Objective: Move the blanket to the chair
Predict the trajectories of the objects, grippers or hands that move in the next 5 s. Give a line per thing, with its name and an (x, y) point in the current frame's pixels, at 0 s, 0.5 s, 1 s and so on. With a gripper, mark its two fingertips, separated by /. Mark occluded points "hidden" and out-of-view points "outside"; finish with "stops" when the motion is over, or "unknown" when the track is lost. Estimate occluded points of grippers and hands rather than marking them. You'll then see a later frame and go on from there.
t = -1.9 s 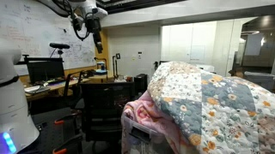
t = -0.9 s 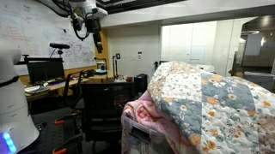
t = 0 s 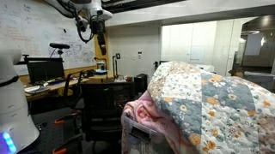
gripper: (105, 53)/(105, 55) (115, 58)/(115, 59) (126, 59)/(126, 60) (136, 59)/(137, 59) (144, 60)/(145, 60) (149, 62)/(150, 62) (150, 63)/(154, 63) (155, 69)/(159, 68) (159, 71)/(164, 71) (161, 70)/(163, 70) (158, 66)/(159, 66)

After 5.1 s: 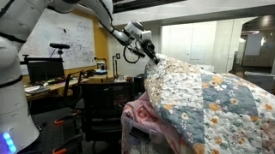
floral patchwork blanket: (213, 107) (202, 96) (183, 87) (172, 81) (163, 77) (156, 73) (153, 72) (153, 75) (153, 80) (149, 87) (143, 91)
gripper: (158, 64)/(158, 64) (153, 28)/(154, 29) outside outside outside outside/(143, 0) (143, 6)/(143, 6) (142, 13)/(143, 14) (141, 25)/(142, 25) (134, 36)/(135, 37) (129, 46)/(129, 46)

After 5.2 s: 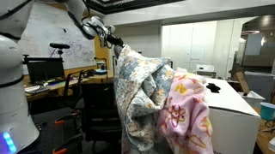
floral patchwork blanket: (140, 92) (132, 95) (128, 96) (125, 97) (125, 99) stops
gripper: (126, 49)/(126, 49) (116, 55)/(116, 56) (108, 63)/(108, 63) (104, 70)/(104, 70) (102, 75)/(101, 75) (108, 70)/(102, 71) (112, 62)/(105, 63) (126, 52)/(119, 54) (142, 49)/(137, 51) (145, 56)/(145, 58) (134, 74)/(140, 74)

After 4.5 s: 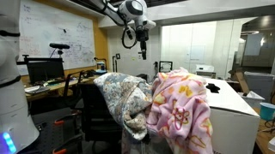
floral patchwork blanket: (125, 100) (125, 100) (125, 100) (125, 100) (125, 100) (125, 100) (125, 100) (124, 99) (123, 98) (122, 95) (122, 90)
gripper: (145, 57)/(145, 59) (134, 75)/(139, 75) (135, 85)/(137, 82) (138, 81)/(135, 78) (138, 80)/(131, 77) (137, 86)/(128, 82) (134, 94)/(123, 89) (126, 95)/(119, 92) (120, 91)/(119, 91) (117, 87)/(117, 87) (116, 72)/(115, 72)

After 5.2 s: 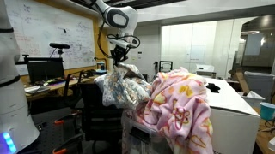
floral patchwork blanket: (122, 87) (121, 82) (120, 80) (119, 77) (120, 78) (121, 90) (121, 95) stops
gripper: (116, 67)/(116, 66) (115, 59)/(115, 59) (112, 56)/(112, 56) (108, 54)/(107, 54) (111, 53)/(111, 53) (117, 55)/(112, 53) (126, 56)/(118, 53) (128, 64)/(121, 62) (123, 74)/(117, 70) (126, 85)/(119, 81) (131, 92)/(123, 89)

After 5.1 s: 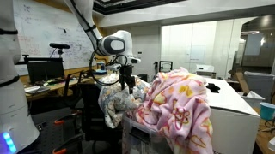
floral patchwork blanket: (121, 95) (121, 95) (119, 95) (118, 96) (119, 97) (118, 97) (118, 98) (117, 97) (114, 97) (111, 98) (108, 98)
gripper: (131, 93)/(124, 90) (128, 95)/(121, 93) (119, 91)/(111, 87) (118, 87)/(110, 83) (132, 85)/(124, 84) (137, 95)/(129, 94) (130, 109)/(124, 107) (119, 104)/(112, 100) (112, 99)/(104, 94) (108, 92)/(99, 87) (114, 87)/(105, 82)

